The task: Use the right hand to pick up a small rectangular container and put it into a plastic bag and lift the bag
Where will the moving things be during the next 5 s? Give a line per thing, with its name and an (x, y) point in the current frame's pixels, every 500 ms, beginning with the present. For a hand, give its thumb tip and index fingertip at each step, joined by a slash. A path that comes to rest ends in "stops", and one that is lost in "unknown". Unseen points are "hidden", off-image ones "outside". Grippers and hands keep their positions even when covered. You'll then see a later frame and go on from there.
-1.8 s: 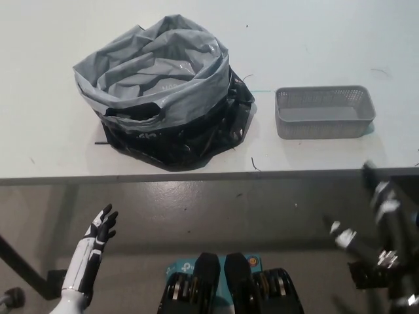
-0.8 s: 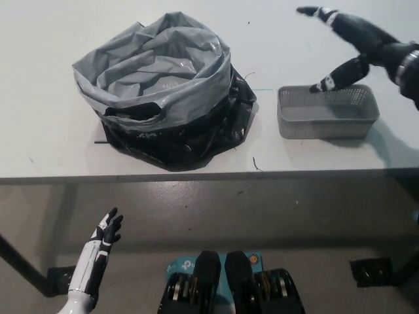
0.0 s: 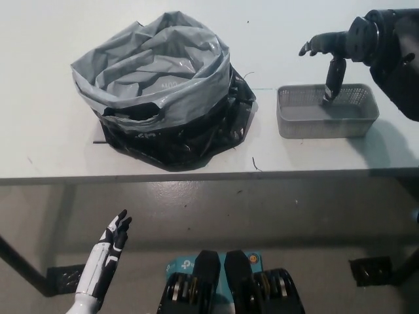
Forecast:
small gray plastic basket: (327, 111) (327, 111) (327, 111) (327, 111) (327, 111) (327, 111) (327, 111) (328, 110) (327, 108) (323, 100) (318, 94)
left hand: (124, 232)/(125, 211) (125, 232)/(126, 210) (126, 232)/(126, 210) (126, 231)/(126, 208) (126, 230)/(126, 207) (127, 228)/(127, 206) (128, 227)/(128, 204) (128, 226)/(129, 202) (128, 224)/(129, 199) (130, 218)/(130, 193) (134, 212)/(130, 186)
right hand: (325, 105)/(300, 54) (333, 119)/(309, 72) (337, 129)/(314, 84) (337, 131)/(315, 87) (334, 131)/(312, 87) (332, 129)/(309, 86) (333, 128)/(310, 85) (333, 134)/(313, 91) (330, 141)/(314, 99) (323, 124)/(314, 101) (316, 106)/(302, 82)

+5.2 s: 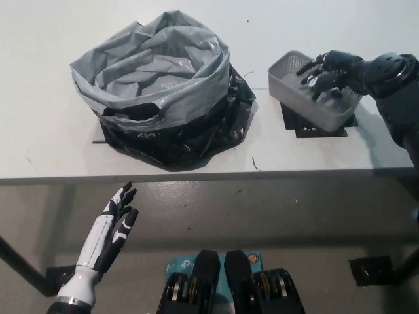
small gray plastic basket: (316, 91) (314, 94) (317, 96) (317, 96) (317, 96) (317, 96) (315, 96) (314, 95) (315, 92) (314, 88) (313, 70)
left hand: (136, 209)/(130, 183) (136, 207)/(130, 180) (134, 206)/(131, 180) (136, 206)/(131, 180) (138, 209)/(131, 183) (142, 216)/(130, 188) (143, 217)/(130, 188) (143, 215)/(130, 186) (143, 212)/(130, 183) stops
right hand: (314, 99)/(297, 74) (310, 105)/(293, 88) (301, 116)/(294, 67) (292, 93)/(285, 32) (293, 80)/(291, 16) (306, 113)/(306, 54) (304, 118)/(308, 65) (302, 115)/(307, 65) (299, 104)/(310, 71) (294, 83)/(313, 72) (300, 59)/(321, 47)

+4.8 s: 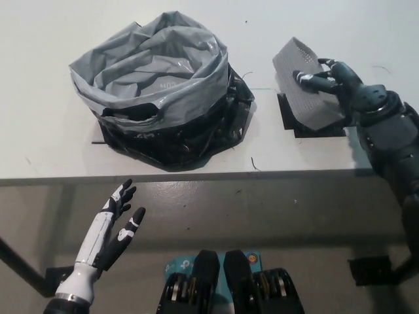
small gray plastic basket: (312, 85) (315, 47) (317, 16) (172, 1) (153, 24) (157, 42) (172, 68) (182, 85) stops
black and gray plastic bag: (165, 92) (165, 92) (165, 92) (165, 92) (165, 92) (167, 93) (170, 92) (172, 92) stops
left hand: (143, 208)/(130, 180) (144, 209)/(130, 181) (146, 212)/(131, 183) (148, 216)/(132, 186) (150, 213)/(134, 183) (154, 212)/(138, 181) (155, 208)/(141, 177) (156, 204)/(142, 173) (156, 202)/(142, 171) (159, 204)/(145, 172) (161, 205)/(146, 173)
right hand: (294, 74)/(319, 61) (309, 36)/(325, 27) (321, 7)/(331, 0) outside (125, 22)/(144, 12) (141, 50)/(155, 30) (149, 62)/(144, 15) (152, 66)/(134, 0) outside (209, 42)/(224, 5) (215, 79)/(230, 27)

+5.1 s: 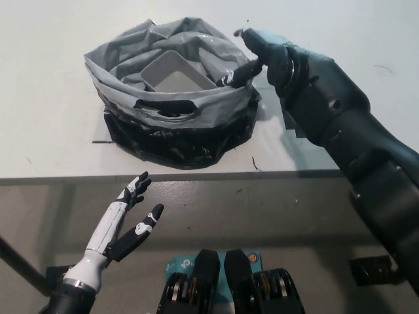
small gray plastic basket: (185, 86) (187, 86) (191, 88) (195, 84) (199, 73) hidden hidden hidden hidden hidden hidden
black and gray plastic bag: (175, 93) (179, 93) (183, 92) (186, 86) (191, 61) (191, 18) hidden (190, 3) (180, 46) (175, 73) (183, 75)
left hand: (161, 205)/(147, 173) (160, 206)/(147, 173) (156, 205)/(147, 171) (157, 205)/(149, 171) (156, 207)/(149, 173) (155, 207)/(149, 173) (155, 204)/(150, 170) (154, 200)/(152, 167) stops
right hand: (217, 84)/(235, 34) (234, 88)/(251, 52) (236, 54)/(246, 39) (232, 34)/(244, 26) (242, 9)/(250, 10) outside outside outside (207, 8)/(211, 2) (198, 42)/(210, 24) (213, 60)/(228, 12)

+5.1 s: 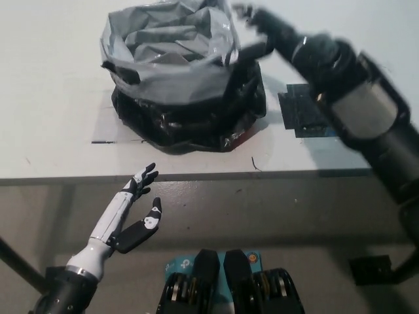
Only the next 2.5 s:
left hand: (157, 198)/(154, 164) (159, 198)/(155, 164) (164, 193)/(156, 161) (160, 181)/(156, 154) (153, 181)/(155, 157) (148, 210)/(150, 188)
right hand: (217, 62)/(233, 7) outside outside (346, 88)/(398, 20) (317, 212)/(367, 119) (295, 257)/(325, 191)

